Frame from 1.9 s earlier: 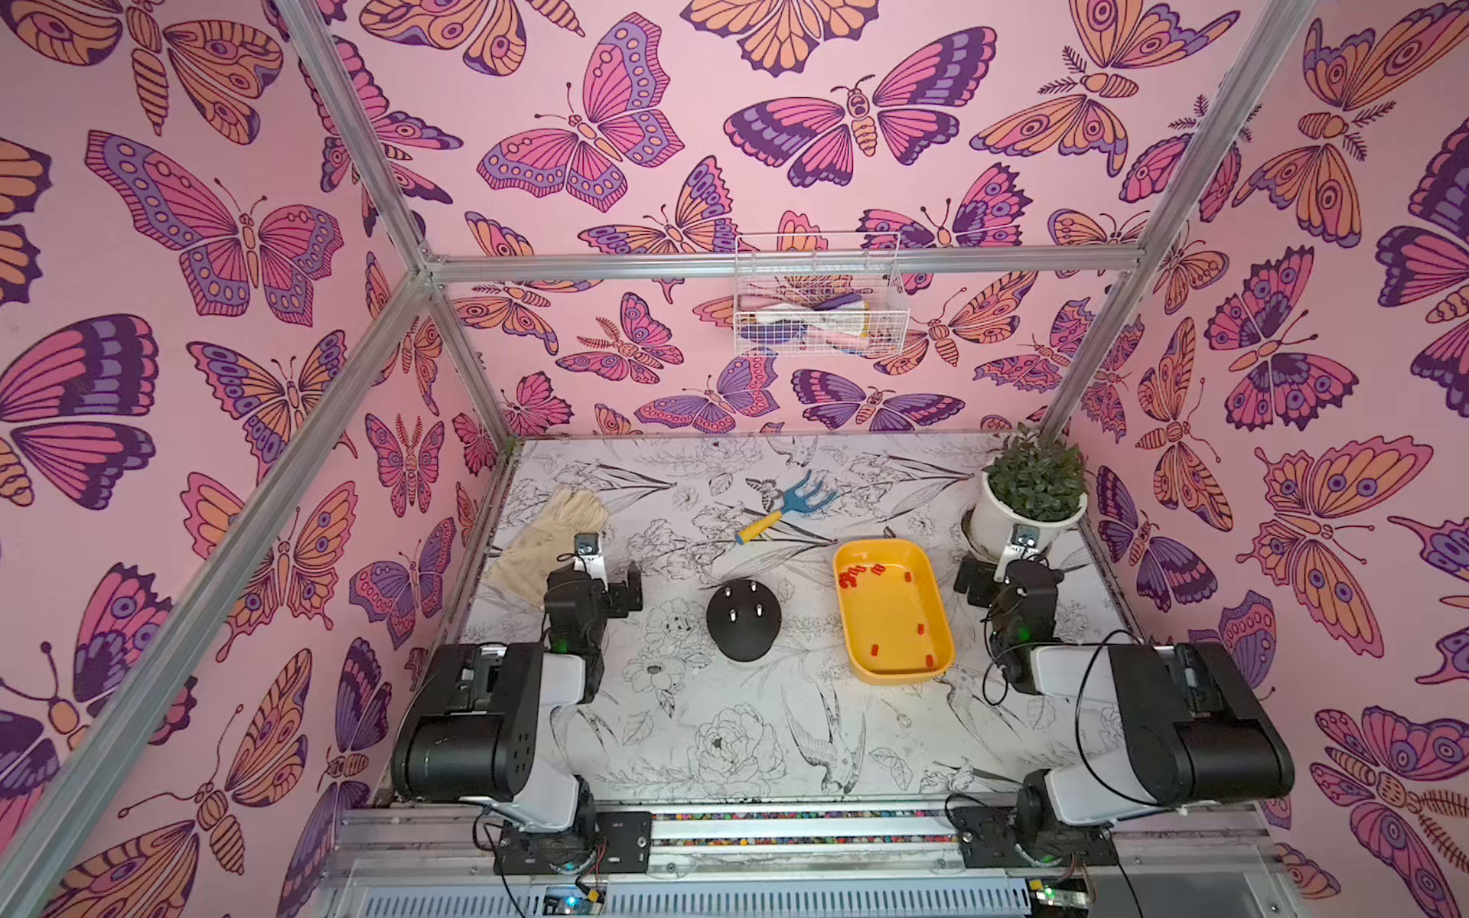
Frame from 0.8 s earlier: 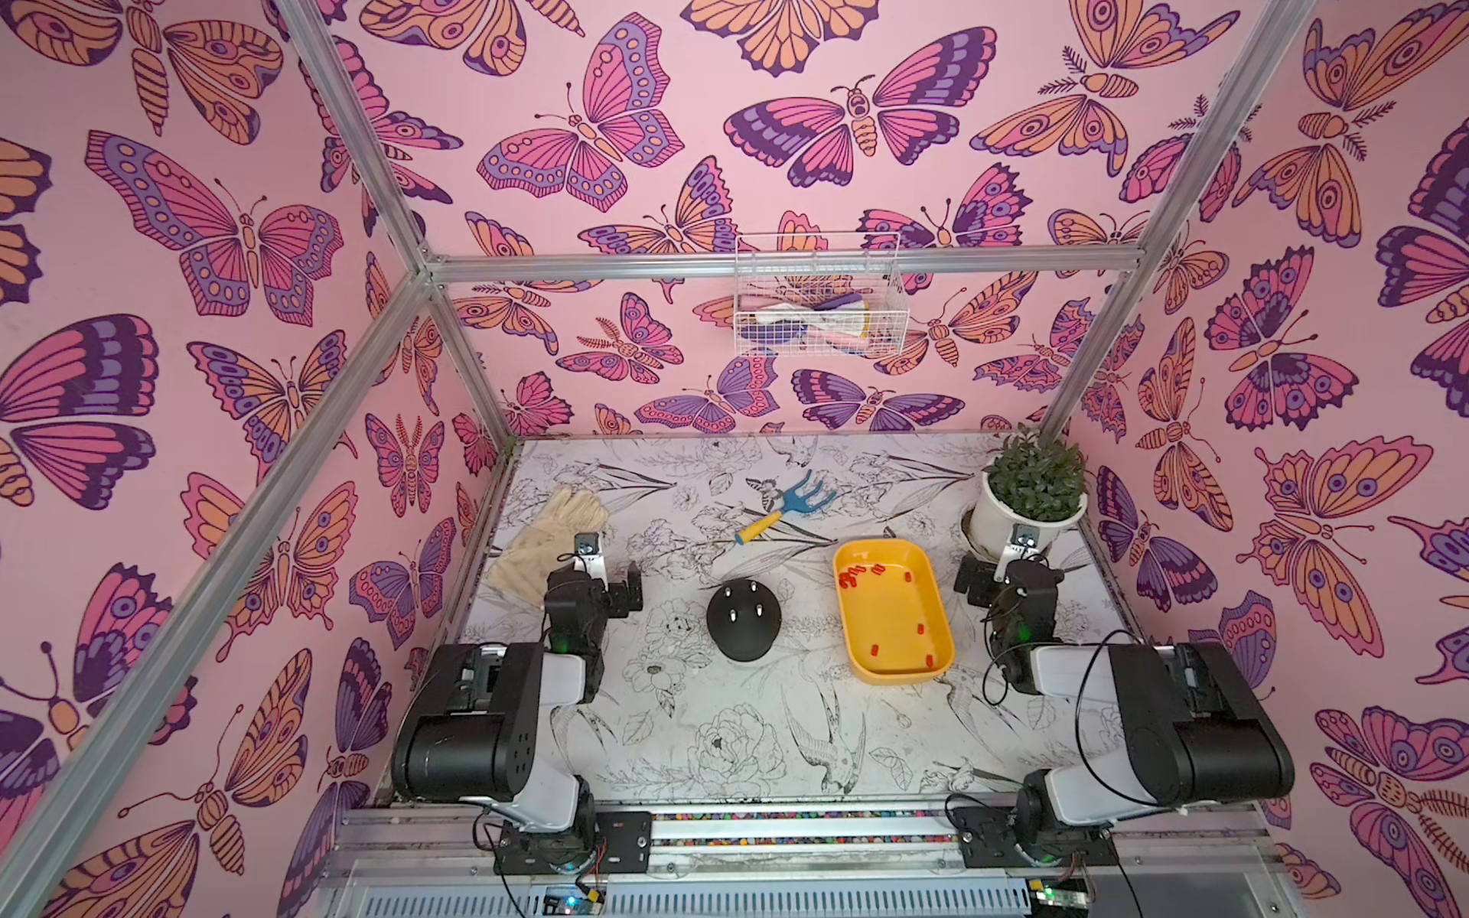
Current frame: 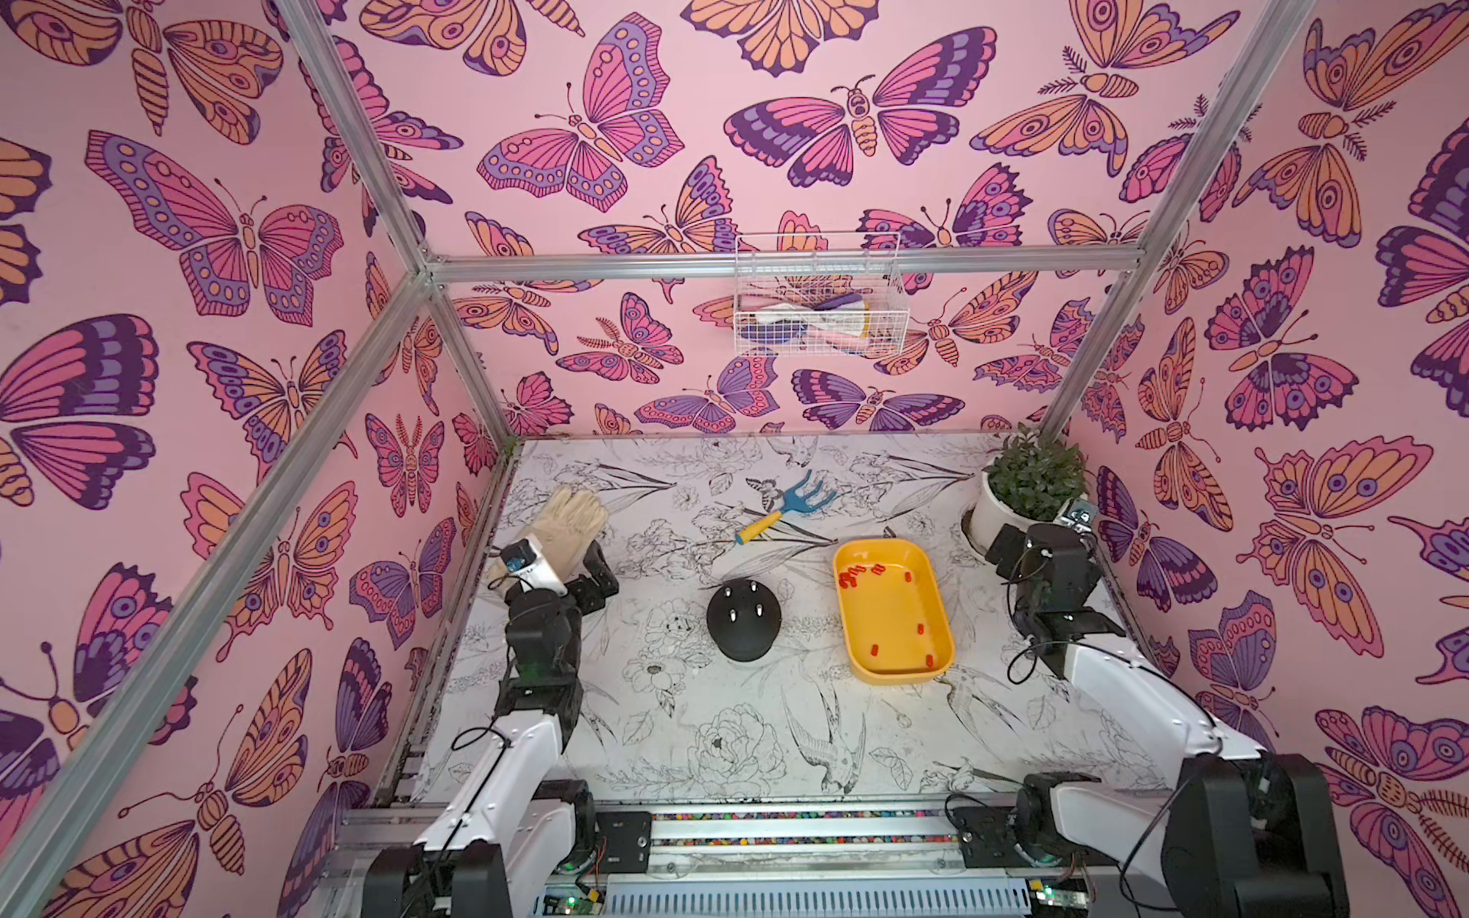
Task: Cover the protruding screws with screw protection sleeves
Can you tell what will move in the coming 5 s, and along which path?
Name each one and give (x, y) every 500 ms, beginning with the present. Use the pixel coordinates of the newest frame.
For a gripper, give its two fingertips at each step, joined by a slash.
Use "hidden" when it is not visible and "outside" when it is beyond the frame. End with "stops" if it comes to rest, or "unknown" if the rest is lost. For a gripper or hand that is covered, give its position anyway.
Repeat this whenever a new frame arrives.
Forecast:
robot's left gripper: (540, 566)/(595, 544) (571, 564)/(622, 537) (619, 544)/(676, 528) (641, 550)/(703, 545) (648, 565)/(710, 565) stops
robot's right gripper: (1011, 531)/(1071, 558) (1001, 550)/(1065, 575) (950, 551)/(1002, 557) (901, 560)/(930, 559) (868, 574)/(884, 574) (854, 574)/(864, 575) stops

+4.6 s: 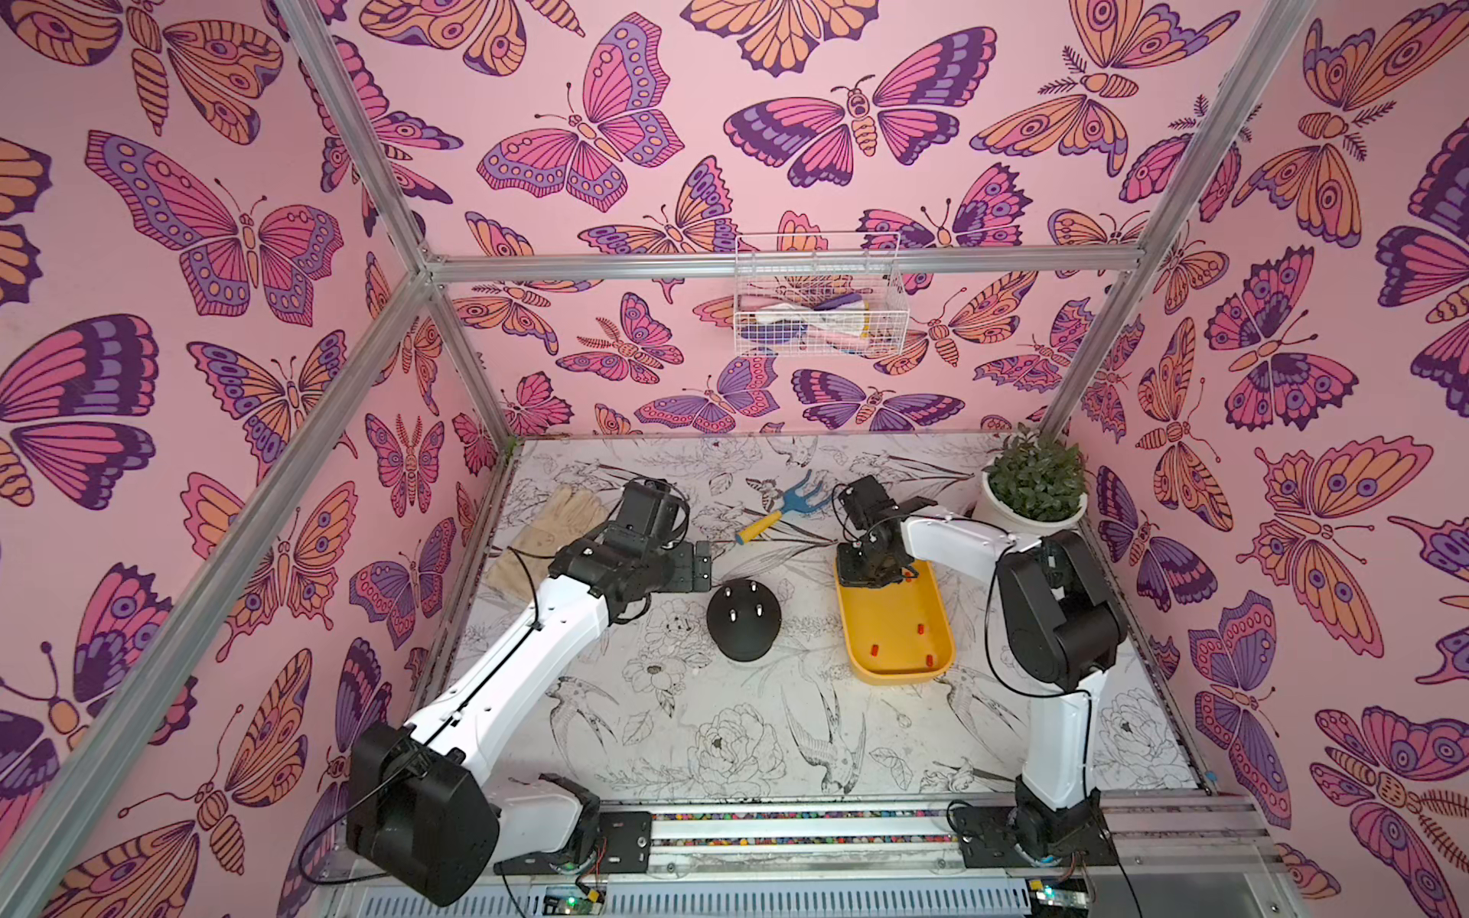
robot's left gripper: (644, 563)/(705, 563) (642, 558)/(704, 558) (645, 558)/(706, 558) (645, 557)/(706, 557) (643, 557)/(704, 556) (642, 557)/(703, 555) (640, 557)/(702, 555) (641, 557)/(702, 555) (677, 568)/(738, 567) (761, 556)/(821, 563) (817, 545)/(871, 556)
robot's right gripper: (850, 582)/(854, 582) (861, 579)/(864, 579) (883, 614)/(887, 614) (882, 622)/(885, 622) (878, 620)/(886, 621) (878, 617)/(887, 618) (879, 617)/(885, 618) (880, 617)/(884, 617) (884, 605)/(888, 605) (891, 565)/(895, 565) (894, 538)/(898, 539)

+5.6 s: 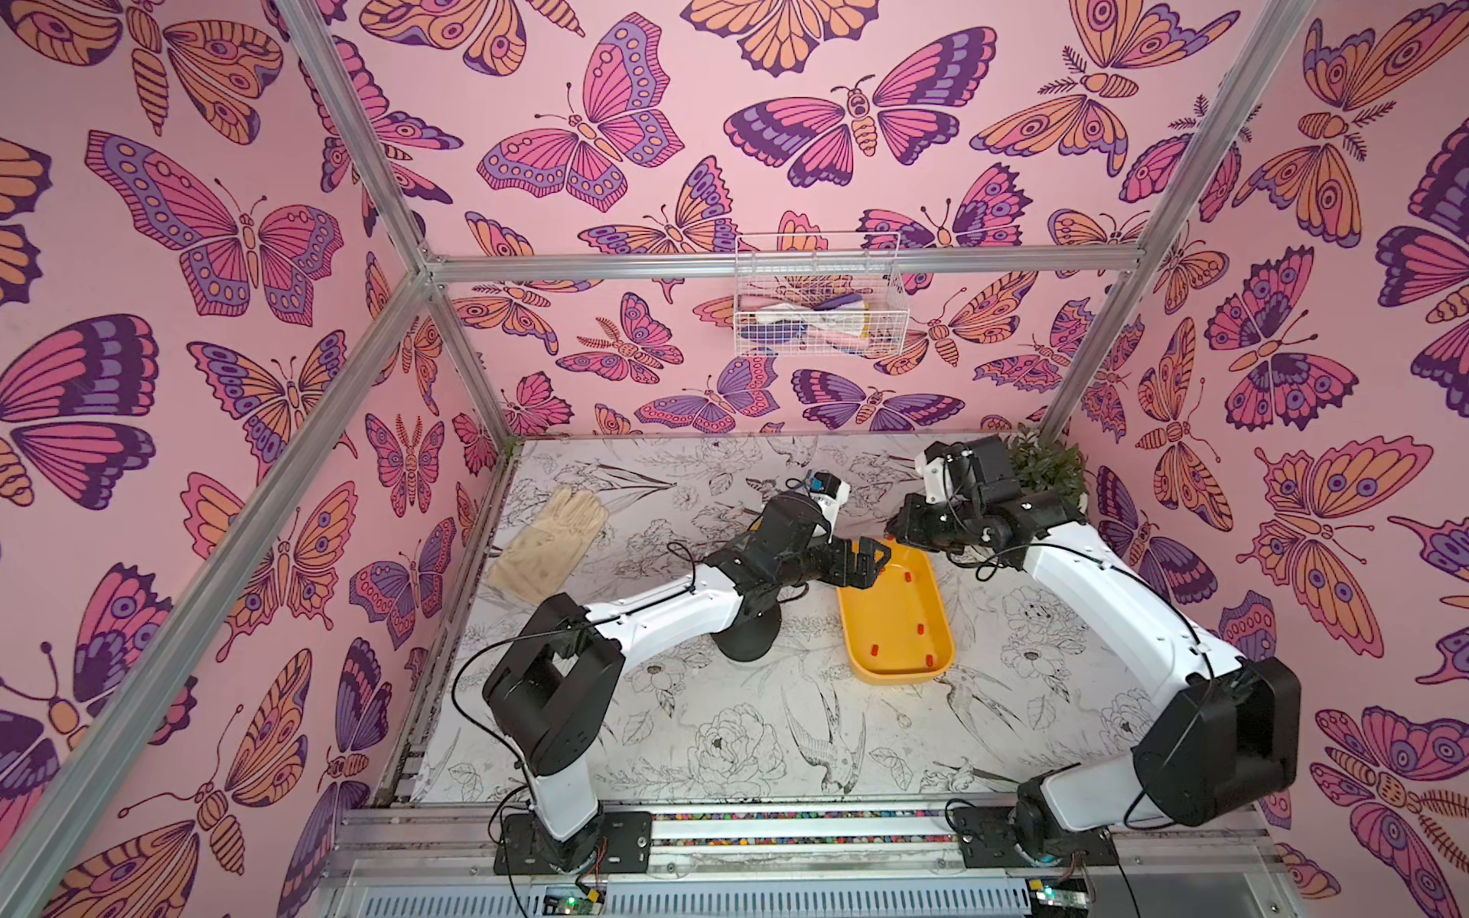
robot's left gripper: (842, 543)/(892, 554) (848, 541)/(896, 552) (853, 535)/(902, 545) (853, 533)/(902, 544) (849, 532)/(898, 542) (848, 533)/(897, 543) (847, 533)/(895, 542) (847, 532)/(896, 541) (842, 550)/(890, 559) (834, 543)/(883, 553) (777, 519)/(827, 519)

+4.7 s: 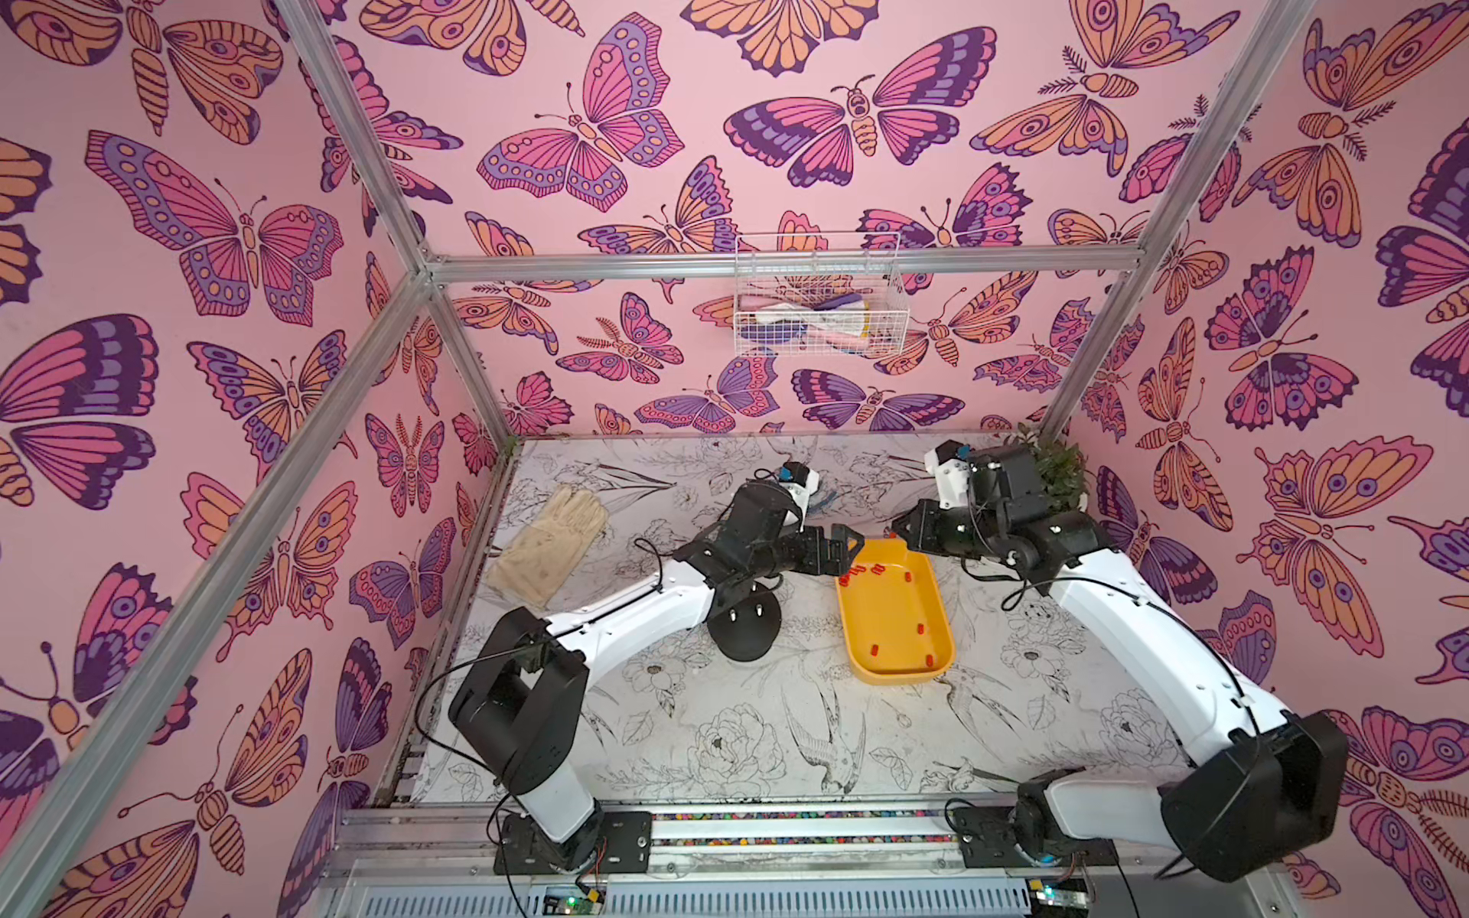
robot's left gripper: (815, 536)/(864, 542) (741, 523)/(791, 518) (687, 553)/(741, 545) (670, 563)/(726, 553) stops
robot's right gripper: (892, 525)/(896, 526) (869, 539)/(872, 538) (833, 544)/(836, 543) (802, 552)/(805, 551) (776, 554)/(779, 552) (766, 558)/(769, 556) (760, 567)/(763, 565) (753, 567)/(757, 565) stops

